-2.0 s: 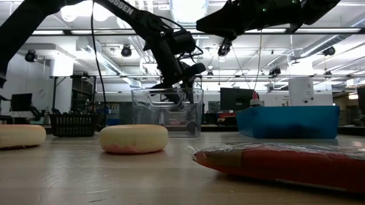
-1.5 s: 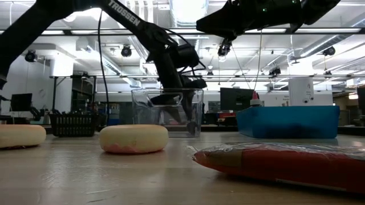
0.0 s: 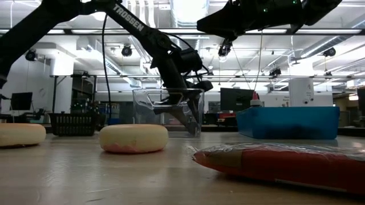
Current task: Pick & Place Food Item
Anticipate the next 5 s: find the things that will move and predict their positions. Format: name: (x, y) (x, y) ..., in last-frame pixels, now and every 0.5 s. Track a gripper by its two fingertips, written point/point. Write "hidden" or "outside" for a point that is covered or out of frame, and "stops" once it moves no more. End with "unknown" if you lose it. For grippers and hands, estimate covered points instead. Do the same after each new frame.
black ink bottle: (192, 126) (192, 126) (191, 127) (188, 125) (184, 118) (182, 102) (178, 82) (175, 61) (169, 44) (172, 40) (172, 41)
robot's left gripper: (188, 130)/(199, 126) (188, 130)/(197, 127) (189, 130)/(195, 128) (188, 127)/(193, 125) (185, 123)/(190, 122) (182, 103)/(187, 101) (180, 86)/(185, 85) (172, 60)/(175, 57) (166, 47)/(165, 43) stops

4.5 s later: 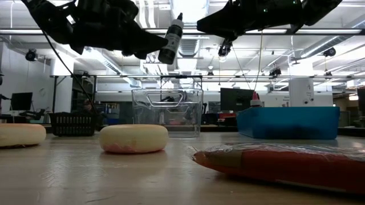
robot's left gripper: (168, 44)/(166, 42) (167, 46)/(166, 43) (167, 46)/(166, 43) (167, 46)/(166, 44) (167, 48)/(165, 46) (167, 48)/(165, 46) (167, 49)/(165, 47) (167, 48)/(166, 46) (168, 48)/(166, 46) (168, 49)/(166, 45) (169, 52)/(166, 41)
robot's right gripper: (196, 25)/(196, 29) (196, 25)/(196, 28) (196, 18)/(196, 24) (189, 19)/(189, 25) (167, 22)/(169, 27) (165, 23)/(166, 25) (166, 24)/(166, 25) (166, 22)/(167, 23) (167, 20)/(168, 21) stops

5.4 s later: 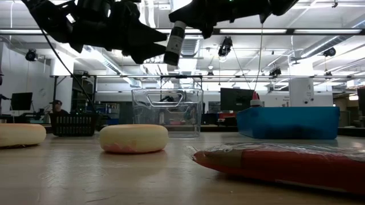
black ink bottle: (176, 41) (211, 54) (244, 69) (261, 90) (266, 102) (269, 110) stops
robot's left gripper: (169, 50)/(166, 37) (167, 53)/(165, 42) (167, 54)/(165, 43) (167, 54)/(165, 44) (167, 54)/(165, 44) (167, 54)/(165, 44) (167, 54)/(165, 43) (167, 54)/(165, 43) (167, 54)/(165, 44) (164, 66)/(161, 56) (154, 82)/(150, 67)
robot's right gripper: (169, 17)/(170, 18) (211, 25)/(211, 26) (232, 56)/(233, 56) (249, 70)/(250, 71) (256, 82)/(257, 83) (258, 93)/(259, 93) (257, 94)/(259, 95) (255, 94)/(260, 95) (241, 68)/(245, 69) (227, 26)/(227, 32) (229, 24)/(228, 30)

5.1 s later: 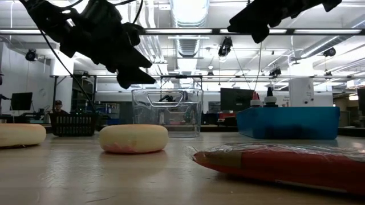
robot's left gripper: (154, 82)/(150, 66) (147, 90)/(151, 65) (161, 46)/(163, 20) outside outside outside outside (51, 11)/outside (74, 27)/outside (89, 27)/outside (91, 29)/outside

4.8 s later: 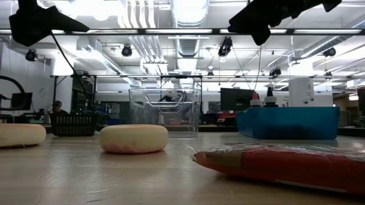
robot's left gripper: (89, 27)/outside (91, 34)/outside (11, 67)/(46, 47) outside outside outside outside outside outside outside outside

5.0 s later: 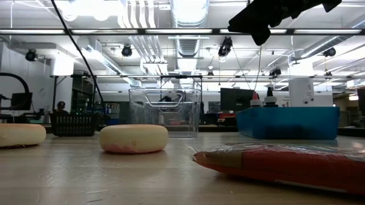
black ink bottle: hidden (17, 50) (94, 1) (132, 17) (170, 33) (185, 45) (186, 39) (182, 37) (184, 34) stops
robot's left gripper: outside (43, 62)/(55, 51) outside (144, 8)/(153, 3) (182, 27)/(190, 23) (191, 46)/(198, 42) (196, 44)/(197, 37) (192, 34)/(191, 25) (194, 30)/(192, 21) stops
robot's right gripper: (229, 25)/(228, 30) (229, 26)/(228, 29) (229, 25)/(228, 29) (229, 25)/(228, 29) (229, 25)/(228, 29) (229, 25)/(228, 29) (229, 25)/(228, 29) (229, 25)/(228, 29) (229, 25)/(228, 30) (229, 26)/(228, 29) (222, 8)/(222, 13)

